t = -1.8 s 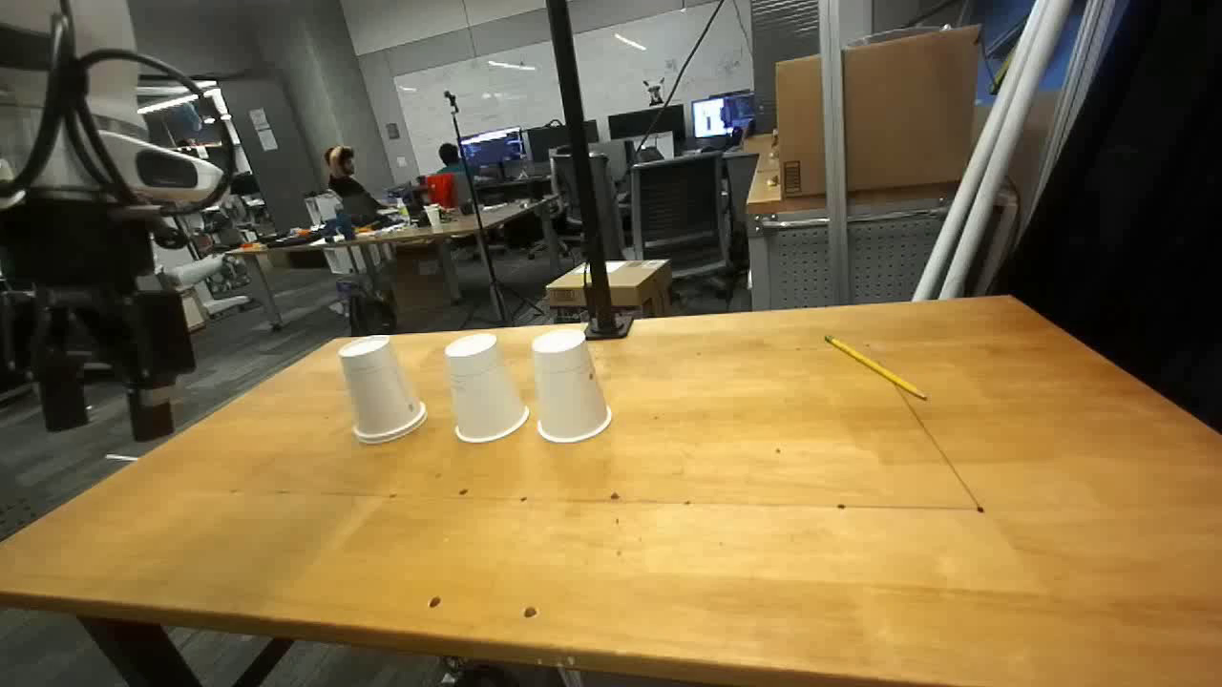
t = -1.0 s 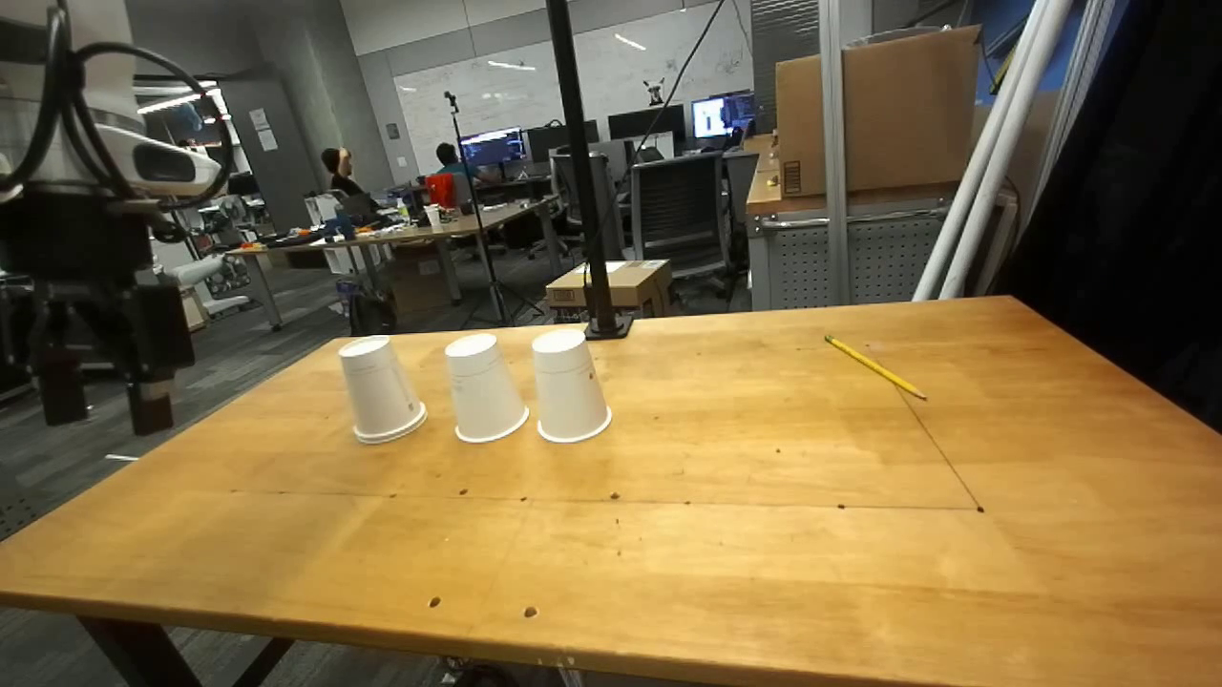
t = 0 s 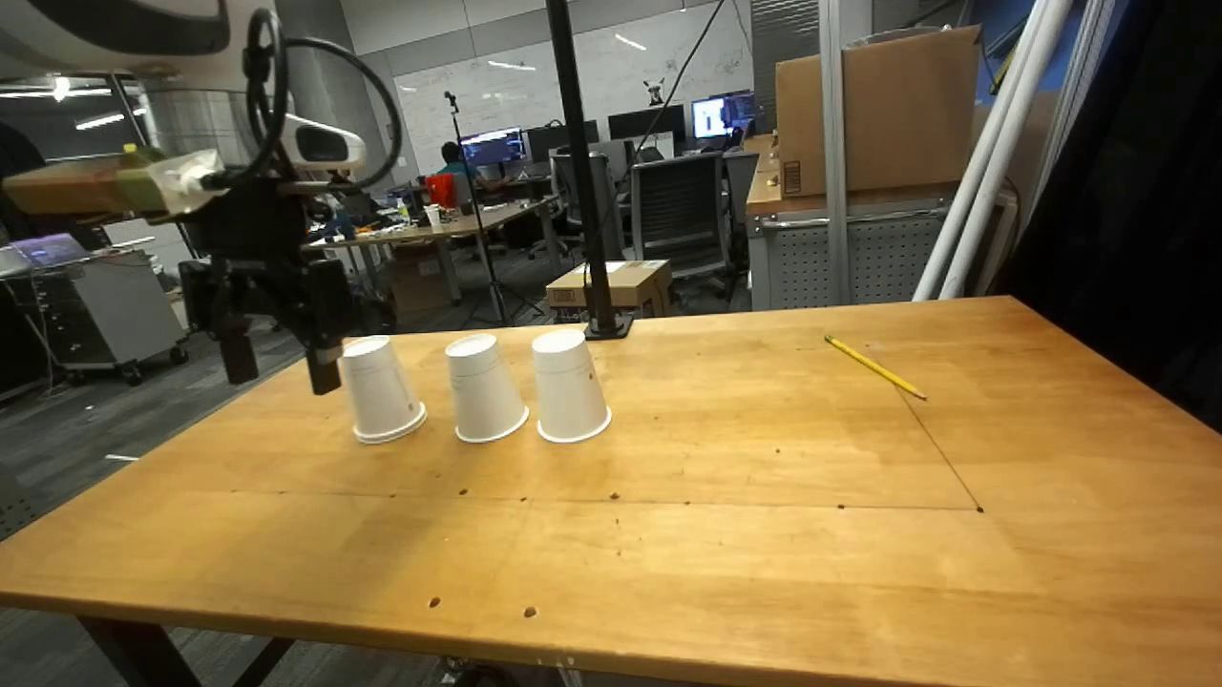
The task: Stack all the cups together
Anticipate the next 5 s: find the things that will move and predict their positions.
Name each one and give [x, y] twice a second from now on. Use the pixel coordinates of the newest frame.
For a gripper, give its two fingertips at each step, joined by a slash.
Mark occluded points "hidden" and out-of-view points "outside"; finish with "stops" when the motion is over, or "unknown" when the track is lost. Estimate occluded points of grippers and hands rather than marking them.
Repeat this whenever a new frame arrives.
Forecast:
gripper: [327, 389]/[250, 382] [432, 342]/[350, 342] [481, 310]/[402, 314] [525, 309]/[445, 314] [559, 319]/[478, 324] [575, 331]/[496, 338] [605, 328]/[529, 336] [605, 335]/[533, 343] [609, 341]/[537, 349] [617, 339]/[545, 351] [615, 352]/[541, 362]

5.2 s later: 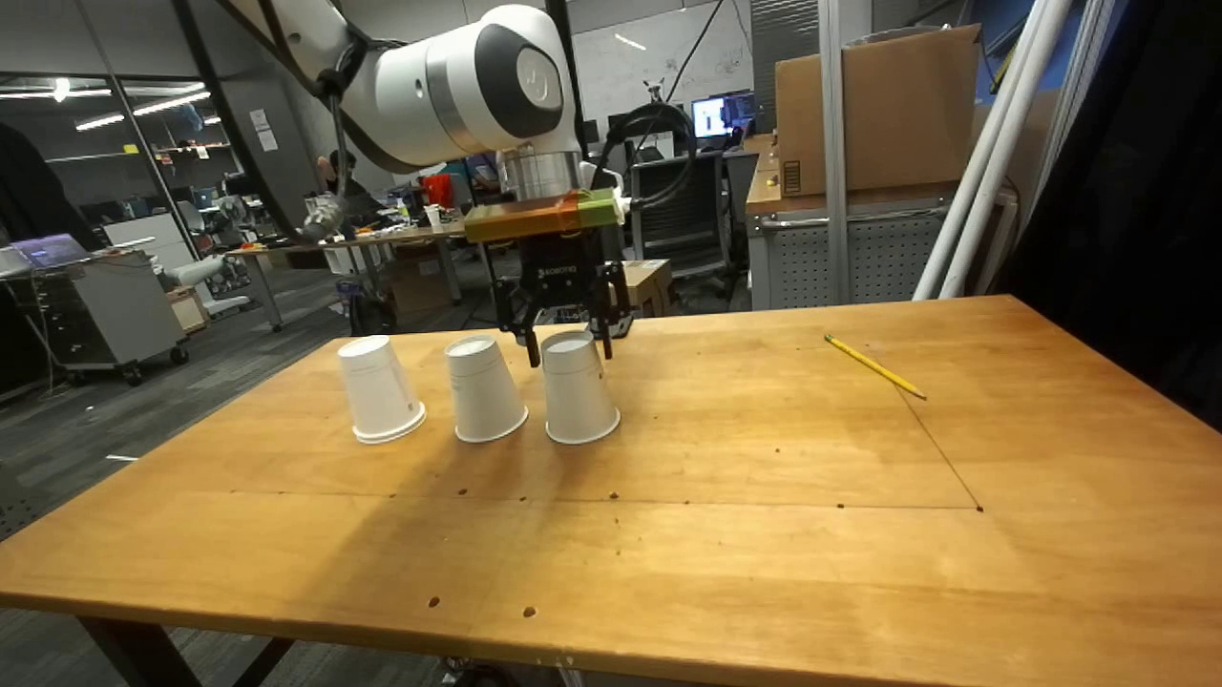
white paper cup: [578, 389] [572, 391] [561, 384] [542, 342] [512, 303] [479, 264] [456, 277] [450, 290] [448, 303] [445, 312] [443, 315]
gripper: [609, 359]/[540, 368] [593, 368]/[543, 374] [582, 360]/[533, 366] [561, 316]/[511, 329] [530, 255]/[481, 275] [492, 229]/[444, 250] [470, 250]/[422, 264] [466, 262]/[418, 274] [464, 274]/[416, 287] [461, 285]/[413, 297] [458, 286]/[410, 298]

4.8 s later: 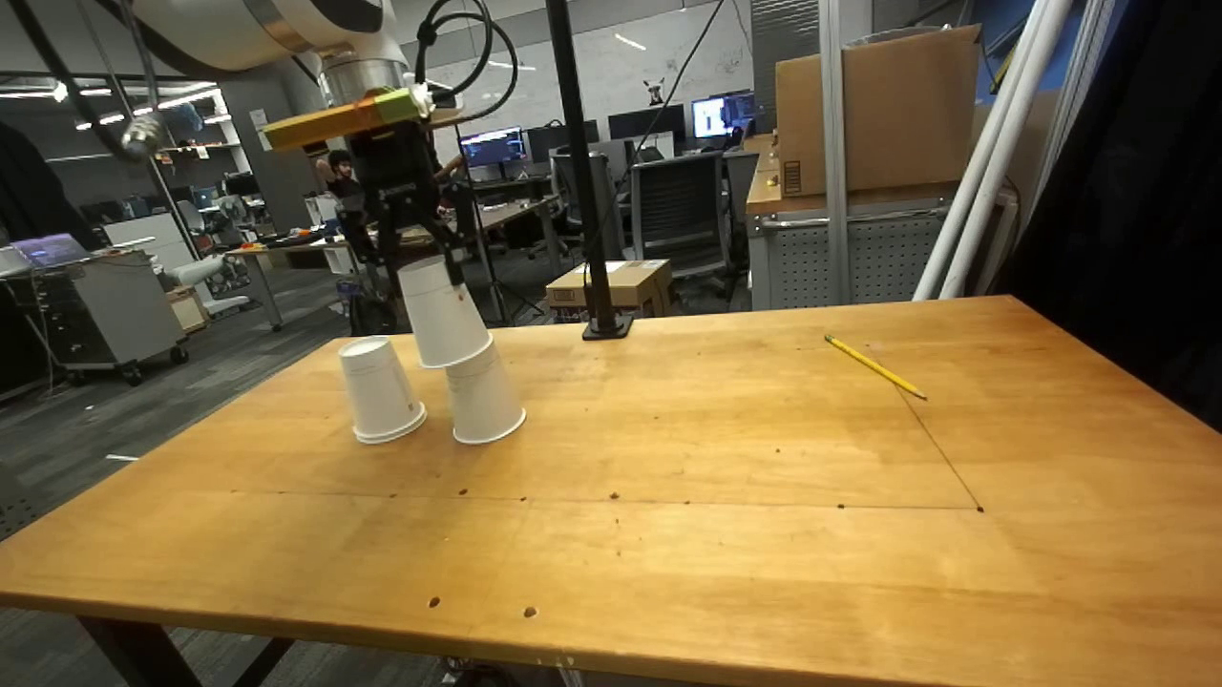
white paper cup: [443, 315] [443, 315] [449, 322] [458, 343] [470, 377] [474, 385] [474, 385] [475, 385] [489, 380] stops
gripper: [458, 286]/[410, 298] [459, 286]/[411, 297] [465, 284]/[415, 298] [470, 305]/[420, 321] [480, 307]/[407, 330] [477, 318]/[400, 339] [472, 332]/[394, 350] [478, 338]/[403, 356] [502, 323]/[431, 342] [518, 309]/[447, 327] [517, 321]/[446, 339]

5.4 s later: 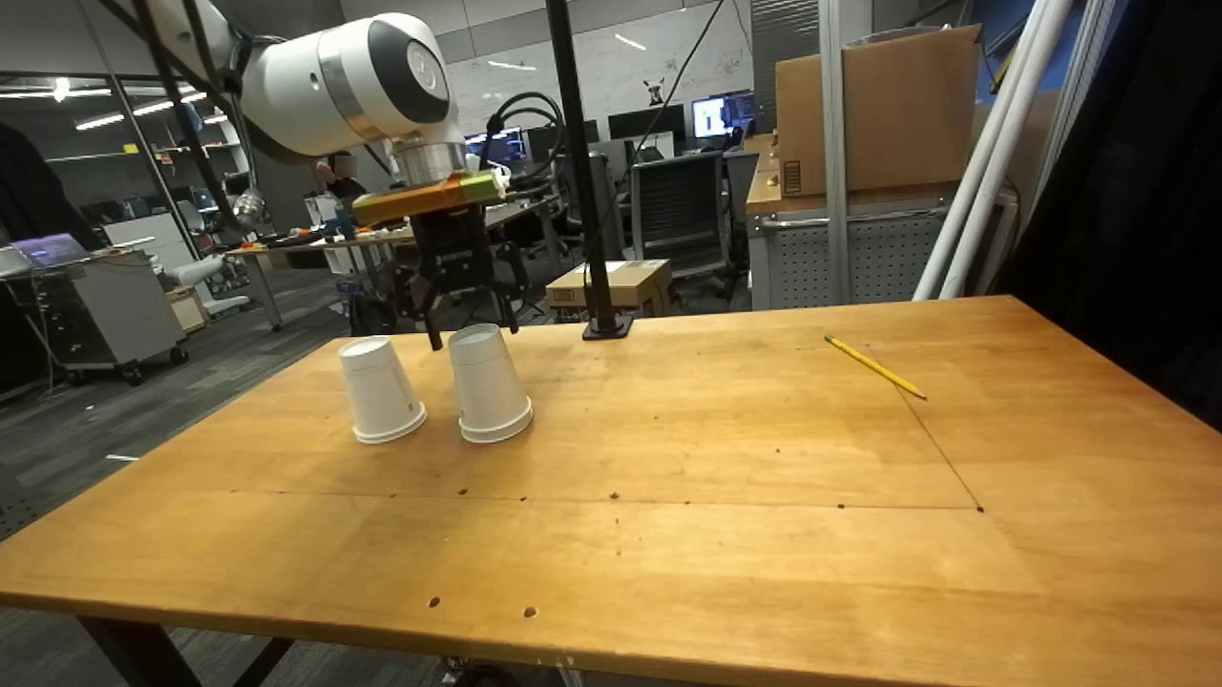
white paper cup: [489, 380] [487, 380] [487, 380] [487, 367] [469, 317] [441, 276] [395, 258] [371, 257] [358, 256] [343, 258] [338, 269]
white paper cup: [489, 389] [489, 389] [489, 389] [489, 377] [472, 327] [445, 286] [399, 267] [375, 267] [362, 265] [347, 268] [342, 279]
gripper: [514, 334]/[444, 351] [504, 349]/[456, 360] [504, 350]/[456, 360] [505, 338]/[458, 348] [494, 287]/[446, 301] [456, 234]/[409, 253] [407, 217]/[360, 239] [383, 216]/[336, 238] [369, 215]/[322, 236] [353, 220]/[306, 237] [346, 226]/[298, 240]

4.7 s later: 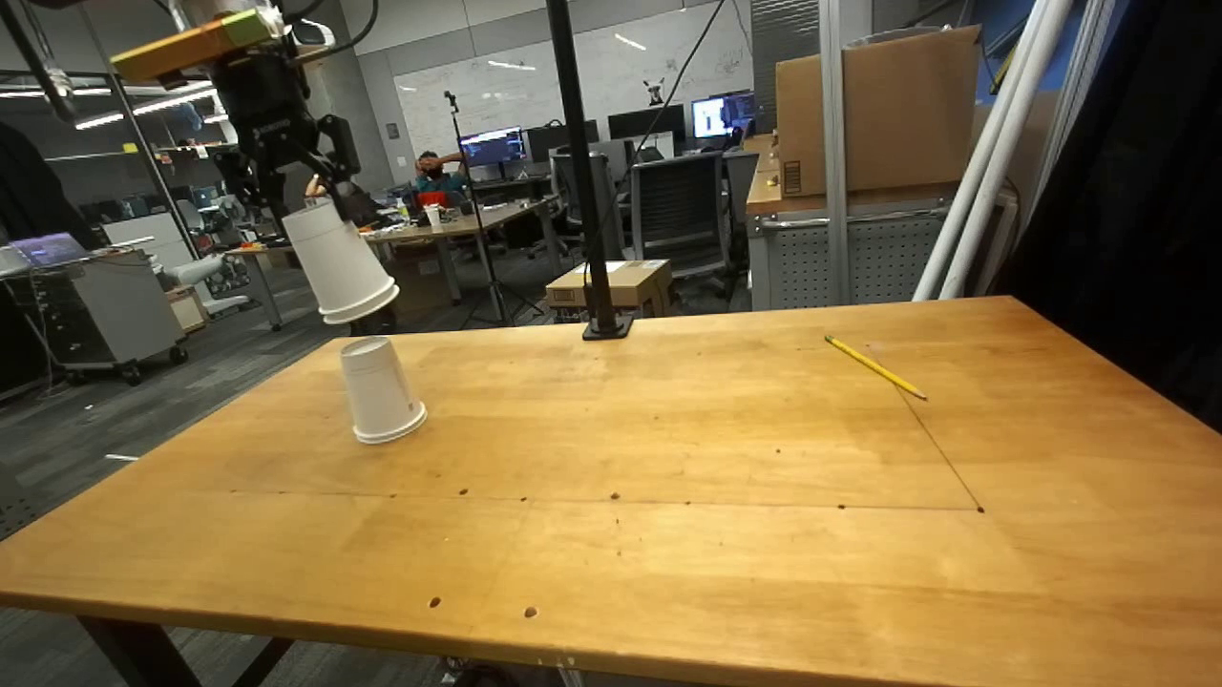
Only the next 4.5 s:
white paper cup: [338, 260] [338, 274] [339, 285] [343, 291] [345, 294] [347, 303] [348, 305] [374, 370] stops
white paper cup: [342, 269] [342, 283] [343, 294] [347, 300] [349, 303] [351, 312] [351, 315] [378, 380] stops
gripper: [350, 220]/[302, 237] [346, 231]/[298, 246] [352, 253]/[305, 267] [356, 258]/[309, 271] [360, 259]/[313, 272] [361, 269]/[315, 282] [362, 272]/[316, 285] [367, 275]/[303, 291] [365, 276]/[297, 292] [364, 257]/[296, 271]

